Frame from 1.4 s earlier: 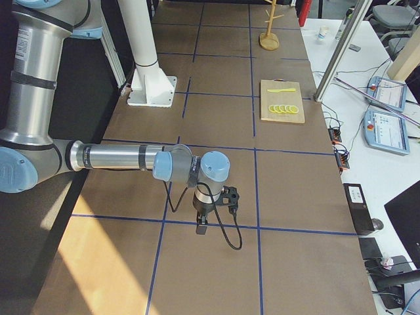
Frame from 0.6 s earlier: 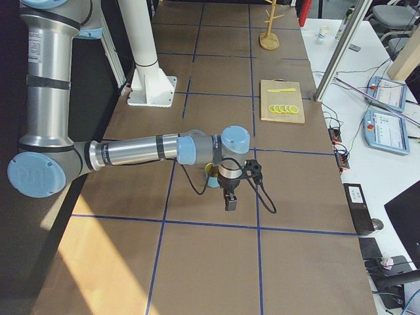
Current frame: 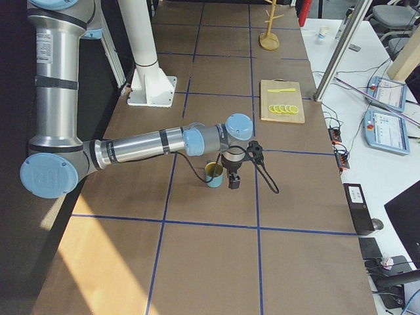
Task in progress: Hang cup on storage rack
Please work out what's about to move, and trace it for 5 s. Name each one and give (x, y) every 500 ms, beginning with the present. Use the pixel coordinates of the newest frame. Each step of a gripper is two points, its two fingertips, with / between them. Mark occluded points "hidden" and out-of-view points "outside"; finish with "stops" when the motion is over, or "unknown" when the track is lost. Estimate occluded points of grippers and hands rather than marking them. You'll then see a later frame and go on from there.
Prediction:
teal cup with yellow inside: (213, 175) (213, 175) (213, 175) (214, 175) (215, 174) (221, 150) (228, 126) (228, 105) (225, 95) (223, 88) (223, 88)
robot's right gripper: (225, 170)/(231, 189) (222, 160)/(226, 178) (216, 170)/(220, 188) (214, 174)/(216, 191) (215, 178)/(215, 185) (216, 174)/(217, 174) (230, 138)/(230, 138) (230, 109)/(230, 110) (223, 97)/(223, 97) (224, 92)/(224, 93) (223, 91)/(223, 93)

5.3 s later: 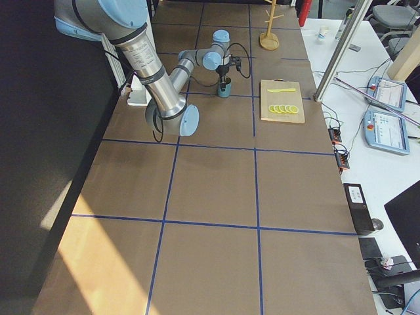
robot's left gripper: outside outside/(224, 1) outside/(228, 2) outside/(233, 1) (240, 1)/(235, 5) (245, 21)/(236, 23) (240, 44)/(228, 45) (232, 67)/(219, 70) (225, 77)/(212, 80) (223, 83)/(210, 86) (221, 87)/(211, 89)
robot's right gripper: (222, 83)/(223, 90) (232, 76)/(234, 87) (253, 103)/(260, 116) (245, 155)/(255, 173) (223, 186)/(228, 207) (221, 187)/(225, 208) (222, 186)/(227, 207) stops

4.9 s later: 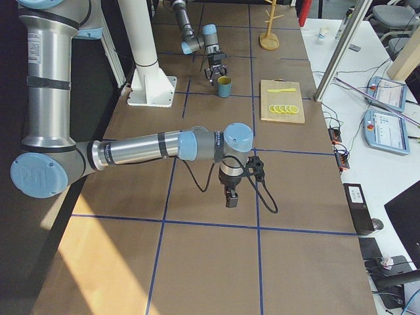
teal cup with yellow inside: (224, 87) (225, 85) (226, 83) (228, 82) (246, 60) (267, 37) (284, 16) (283, 11) (281, 6) stops
robot's left gripper: (222, 86)/(211, 88) (220, 89)/(213, 90) (219, 89)/(216, 90) (223, 82)/(221, 82) (240, 68)/(240, 67) (261, 46)/(263, 44) (279, 19)/(282, 16) (279, 10)/(281, 7) (276, 7)/(278, 4) stops
robot's right gripper: (224, 185)/(229, 205) (224, 184)/(229, 205) (224, 185)/(229, 205) (224, 185)/(229, 206) (222, 186)/(226, 207) (219, 190)/(224, 211) stops

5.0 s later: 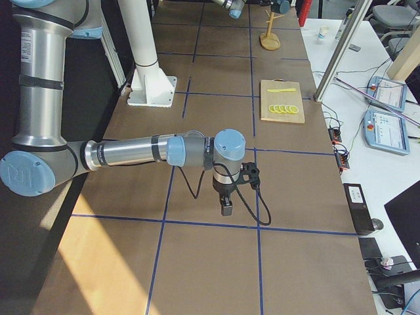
robot's left gripper: (276, 8)/(277, 5) (278, 8)/(280, 4) (279, 7)/(281, 4) (277, 8)/(279, 5) (273, 8)/(275, 5) (271, 9)/(272, 6) (267, 12)/(273, 3) (264, 11)/outside (251, 3)/outside outside outside

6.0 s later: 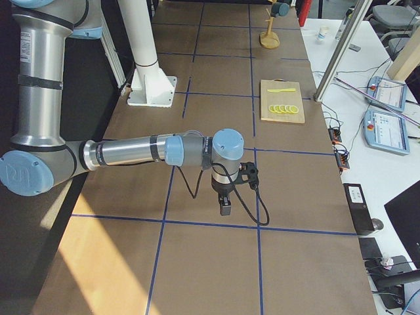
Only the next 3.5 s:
robot's left gripper: outside outside outside outside stops
robot's right gripper: (219, 190)/(223, 212) (219, 191)/(223, 213) (217, 194)/(220, 216) (215, 196)/(217, 218) stops

